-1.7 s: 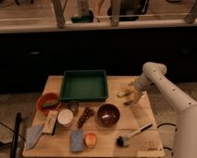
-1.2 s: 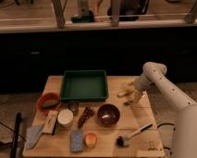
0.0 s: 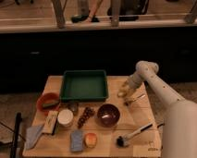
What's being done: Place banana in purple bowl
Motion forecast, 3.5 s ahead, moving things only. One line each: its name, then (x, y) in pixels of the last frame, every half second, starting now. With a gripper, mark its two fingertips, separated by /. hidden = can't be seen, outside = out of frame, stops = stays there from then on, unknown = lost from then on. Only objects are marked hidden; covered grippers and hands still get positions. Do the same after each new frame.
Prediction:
yellow banana: (126, 93) (126, 93) (127, 92) (128, 92) (128, 92) (129, 91) stops
robot's right gripper: (128, 97)/(124, 88) (125, 94)/(124, 93) (125, 93)/(125, 92) (126, 89)/(125, 88) (127, 89)/(126, 88) (127, 89)/(126, 88) (129, 91)/(128, 90) (129, 95)/(126, 91)

